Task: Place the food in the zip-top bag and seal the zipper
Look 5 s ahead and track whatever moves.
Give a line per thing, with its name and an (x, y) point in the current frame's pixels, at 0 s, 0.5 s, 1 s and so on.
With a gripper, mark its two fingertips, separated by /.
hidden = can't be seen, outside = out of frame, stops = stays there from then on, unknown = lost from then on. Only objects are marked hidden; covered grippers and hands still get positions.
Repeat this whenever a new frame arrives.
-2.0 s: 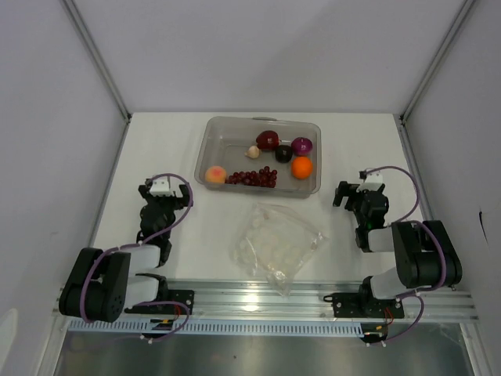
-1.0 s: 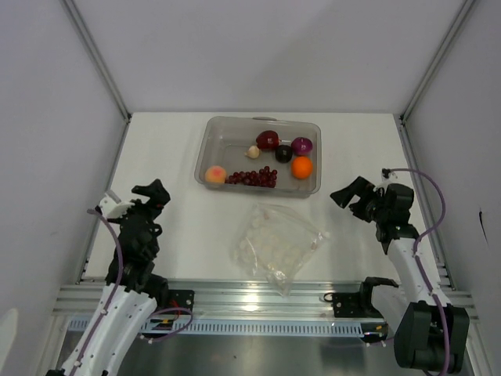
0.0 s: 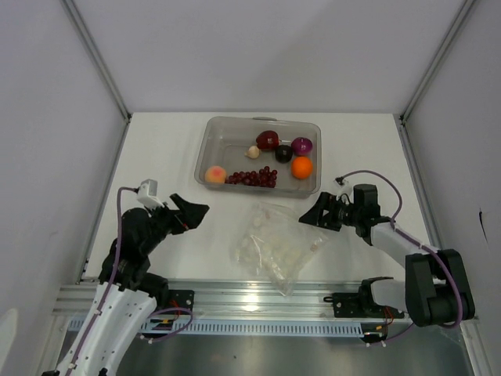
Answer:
clear zip-top bag: (279, 244) (272, 244) (269, 246) (252, 253) (233, 260) (225, 240) (217, 245) (213, 247) (214, 246) (219, 242) (227, 236)
robot's left gripper: (188, 211)/(207, 206) (202, 209)/(218, 208) (207, 208)/(221, 209) (214, 210)/(225, 212) (218, 216)/(225, 216) (217, 219)/(229, 217) (218, 219)/(232, 216) (221, 224)/(237, 222) (227, 225)/(237, 224) (231, 222)/(231, 222) (230, 221)/(230, 221)
robot's right gripper: (299, 219)/(312, 223) (294, 223)/(308, 224) (290, 224)/(303, 225) (281, 233)/(286, 233) (265, 244)/(265, 244) (244, 226)/(244, 226) (238, 241)/(238, 241) (234, 242)/(234, 242) (231, 239)/(231, 239) (232, 240)/(240, 232) (248, 223)/(269, 214)

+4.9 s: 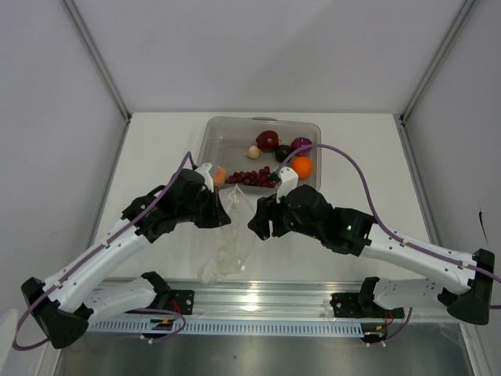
clear zip-top bag: (227, 236) (228, 235) (229, 233) (232, 232) (234, 233) (230, 229) (220, 222) (200, 223) (189, 225) (196, 225) (200, 224)
robot's left gripper: (230, 221)/(230, 221) (229, 222)/(229, 222) (228, 221)/(234, 222) (227, 223)/(227, 223) (216, 223)/(216, 223) (216, 222)/(217, 223) (210, 219)/(210, 219) (189, 218)/(189, 218) (179, 215)/(179, 215) (197, 210)/(197, 210) (202, 209)/(202, 209)
robot's right gripper: (249, 224)/(265, 216) (245, 225)/(263, 219) (241, 218)/(241, 218) (243, 219)/(243, 219) (266, 208)/(266, 208) (260, 209)/(261, 209) (242, 210)/(267, 199) (266, 160)/(292, 159) (259, 170)/(282, 171) (257, 178)/(280, 180) (253, 178)/(272, 180)

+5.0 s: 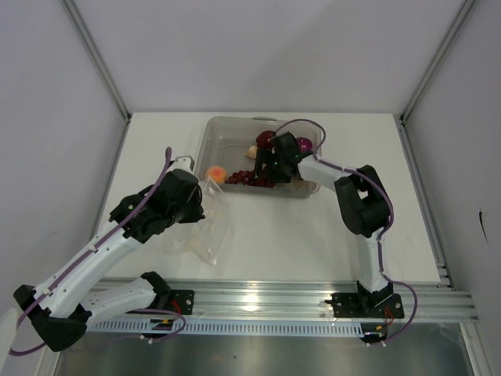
clear zip-top bag: (200, 224) (203, 224) (206, 227) (209, 227) (215, 224) (217, 225) (220, 225) (231, 224) (238, 226) stops
bunch of red grapes: (253, 178) (251, 177) (255, 176) (268, 170) (269, 172) (257, 188) (248, 200) (245, 211) (242, 226) (240, 231) (240, 232)
robot's left gripper: (202, 209)/(202, 209) (206, 210)/(206, 210) (210, 212)/(210, 212) (216, 212)/(216, 212) (223, 208)/(223, 208) (227, 208)/(227, 208) (228, 207)/(228, 207) (233, 207)/(233, 207) (233, 208)/(233, 208) (230, 207)/(230, 207) (227, 213)/(227, 213)
robot's right gripper: (253, 178)/(272, 180) (259, 175)/(261, 176) (263, 171)/(264, 171) (273, 158)/(274, 158) (278, 154)/(278, 154) (261, 174)/(261, 173) (250, 189)/(251, 189) (241, 202)/(242, 202) (235, 208)/(253, 201) (244, 188)/(273, 180) (278, 144)/(306, 144)

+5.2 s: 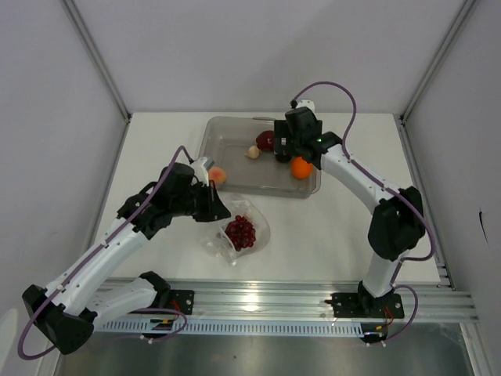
clear zip-top bag: (238, 230) (240, 230) (240, 230) (240, 230) (240, 230) (240, 230) (240, 230) (240, 230) (238, 234) (233, 241) (231, 242)
orange: (301, 168) (301, 168) (301, 168) (300, 167) (295, 164) (278, 187) (262, 230) (242, 246) (237, 249) (233, 255) (232, 256)
robot's left gripper: (230, 214)/(230, 214) (233, 216)/(233, 216) (234, 216)/(234, 216) (234, 216)/(234, 216) (234, 217)/(234, 217) (235, 215)/(235, 215) (235, 216)/(235, 216) (235, 216)/(235, 216) (230, 223)/(230, 223) (220, 234)/(220, 234) (218, 236)/(218, 236)
robot's right gripper: (280, 146)/(307, 146) (287, 157)/(311, 155) (289, 160)/(313, 158) (290, 169)/(312, 167) (287, 166)/(305, 164) (269, 189)/(286, 182) (256, 236)/(268, 226) (240, 231)/(259, 217) (258, 178)/(281, 173) (229, 157)/(251, 152) (213, 175)/(232, 169)

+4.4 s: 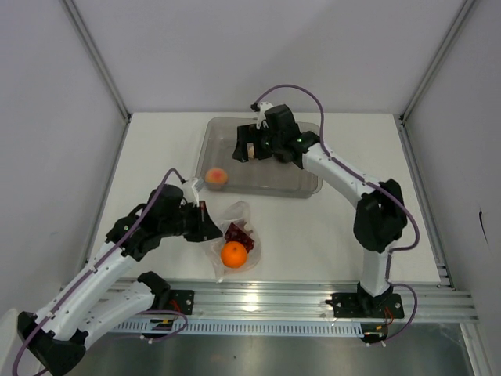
peach: (216, 178) (216, 178) (216, 178) (216, 173) (227, 159) (244, 198) (250, 224) (241, 235) (238, 237) (237, 234) (237, 232)
robot's right gripper: (234, 156)/(256, 151) (215, 170)/(234, 164) (212, 179)/(229, 174) (212, 175)/(224, 172) (219, 161)/(233, 158) (238, 200)/(252, 189) (248, 234)/(261, 221) (238, 240)/(250, 227) (234, 249)/(246, 235) (228, 237)/(249, 219) (245, 225)/(269, 212)

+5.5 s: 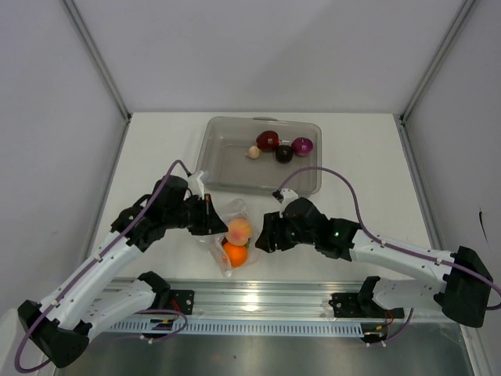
clear zip-top bag: (229, 237) (229, 237) (240, 223) (235, 224) (226, 226) (219, 227) (218, 230) (228, 221) (229, 222) stops
bunch of red grapes: (235, 239) (235, 239) (255, 225) (238, 234) (222, 238) (210, 240) (205, 243) (221, 233) (226, 233) stops
orange: (234, 254) (234, 254) (242, 241) (232, 248) (223, 251) (218, 252) (217, 253) (226, 243) stops
peach: (238, 231) (239, 232) (235, 214) (228, 219) (217, 222) (207, 222) (210, 219) (220, 213) (226, 212) stops
robot's left gripper: (227, 228)/(227, 228) (227, 229)/(227, 229) (222, 226)/(222, 226) (219, 224)/(219, 224) (219, 225)/(219, 225) (210, 220)/(210, 220) (213, 222)/(213, 222) (215, 212)/(215, 212) (218, 215)/(218, 215) (222, 215)/(222, 215) (222, 216)/(222, 216)
robot's right gripper: (256, 244)/(269, 240) (254, 249)/(254, 249) (235, 198)/(235, 198) (247, 212)/(247, 212) (242, 204)/(242, 204) (229, 190)/(231, 189) (227, 192)/(239, 186) (261, 137)/(278, 135) (263, 144)/(286, 139) (258, 140)/(280, 135) (257, 145)/(279, 139)

